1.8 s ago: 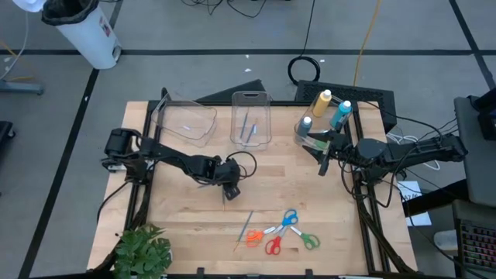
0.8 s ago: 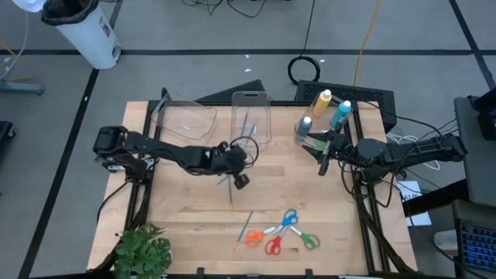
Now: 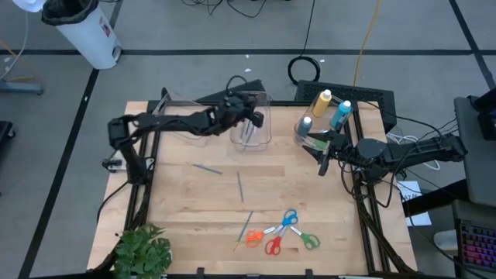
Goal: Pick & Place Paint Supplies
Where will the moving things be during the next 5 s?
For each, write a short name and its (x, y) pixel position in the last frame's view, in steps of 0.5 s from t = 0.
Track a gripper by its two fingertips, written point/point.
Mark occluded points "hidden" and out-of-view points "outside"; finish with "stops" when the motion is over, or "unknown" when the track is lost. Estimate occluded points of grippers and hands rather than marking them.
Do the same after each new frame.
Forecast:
blue paintbrush: (240, 191) (246, 190) (250, 189) stops
robot's left gripper: (256, 101)/(257, 102) (256, 112)/(258, 113) (257, 111)/(263, 116) (234, 138)/(238, 147) (215, 164)/(217, 173) (193, 166)/(195, 171) (191, 164)/(191, 168) (191, 164)/(191, 168) (195, 154)/(196, 162) (197, 160)/(200, 167) (204, 165)/(209, 167)

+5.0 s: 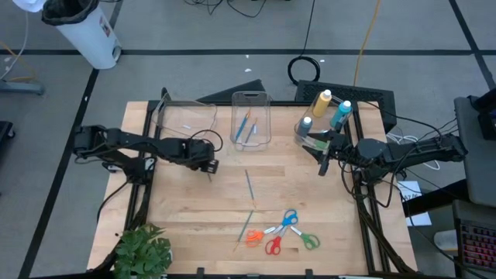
blue paintbrush: (205, 164) (205, 164) (205, 164) (208, 164) (218, 154) (228, 144) (241, 136) (248, 134) (253, 135) stops
robot's left gripper: (204, 165)/(209, 167) (202, 166)/(208, 166) (201, 169)/(206, 170) (205, 172)/(205, 172) (222, 168)/(222, 168) (239, 130)/(239, 130) (248, 121)/(248, 121) (247, 123)/(247, 123) (240, 115)/(247, 119) (204, 121)/(213, 124) (204, 127)/(213, 130)

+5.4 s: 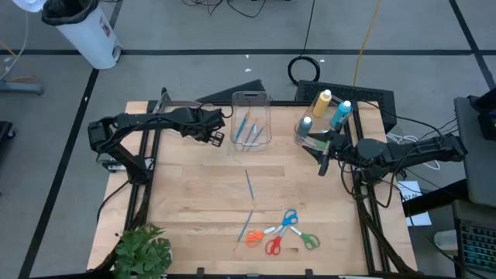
blue paintbrush: (243, 230) (243, 230) (243, 230) (243, 230) (243, 230) (243, 230) (243, 230) (243, 230) (243, 230) (238, 226) (226, 215)
robot's left gripper: (203, 136)/(204, 136) (199, 144)/(200, 144) (198, 146)/(198, 147) (196, 145)/(198, 147) (193, 141)/(200, 147) (204, 132)/(213, 140) (244, 166)/(246, 180) (245, 210)/(242, 224) (248, 233)/(244, 247) (240, 224)/(237, 238) (232, 209)/(237, 221)
robot's right gripper: (303, 146)/(307, 135) (303, 146)/(307, 135) (303, 146)/(307, 135) (303, 146)/(307, 135) (303, 146)/(307, 135) (303, 146)/(307, 135) (302, 146)/(307, 136) (300, 147)/(304, 136) (298, 151)/(301, 140) stops

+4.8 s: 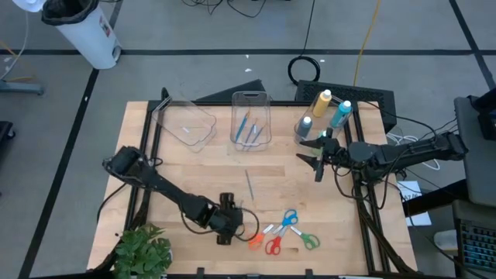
blue paintbrush: (233, 220) (215, 208) (207, 203) (209, 203) hidden (242, 210) (266, 200) (259, 146) (250, 120) (248, 116) (248, 126)
robot's left gripper: (240, 214)/(238, 227) (201, 214)/(210, 223) (197, 213)/(205, 222) (198, 212)/(206, 219) (206, 213)/(206, 214) (235, 221)/(236, 221) (256, 208)/(256, 208) (257, 146)/(257, 146) (245, 126)/(245, 126) (242, 125)/(243, 125) (241, 124)/(248, 129)
robot's right gripper: (297, 154)/(300, 143) (297, 154)/(300, 144) (297, 154)/(300, 144) (297, 154)/(300, 144) (297, 155)/(300, 144) (297, 155)/(300, 144) (296, 155)/(299, 145) (295, 152)/(298, 141) (291, 138)/(296, 127) (288, 135)/(293, 125) (288, 136)/(293, 125)

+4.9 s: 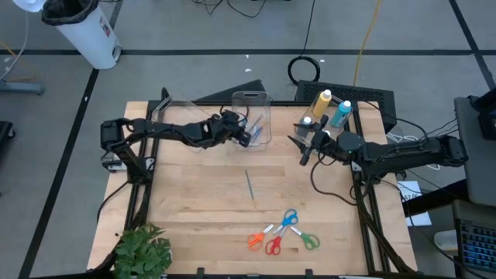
robot's left gripper: (240, 123)/(246, 126) (252, 127)/(258, 135) (261, 150)/(263, 160) (255, 191)/(252, 202) (256, 199)/(253, 213) (258, 209)/(253, 223) (257, 203)/(253, 213) (257, 189)/(253, 199) (254, 185)/(252, 194) (251, 192)/(251, 193) (249, 191)/(250, 193)
robot's right gripper: (288, 135)/(293, 125) (285, 145)/(288, 134) (285, 160)/(285, 149) (285, 177)/(284, 165) (282, 182)/(281, 170) (282, 182)/(281, 170) (288, 182)/(286, 169) stops

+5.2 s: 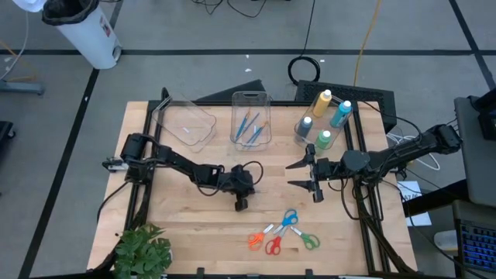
blue paintbrush: (250, 189) (250, 189) hidden hidden hidden (252, 170) (251, 152) (250, 122) (250, 124) (250, 128) (250, 132)
robot's left gripper: (250, 191)/(250, 194) (256, 187)/(256, 198) (266, 185)/(266, 195) (268, 188)/(268, 196) (266, 195)/(265, 195) (275, 182)/(275, 182) (266, 154)/(266, 154) (259, 108)/(259, 108) (260, 101)/(260, 101) (258, 107)/(259, 108) (258, 105)/(265, 112)

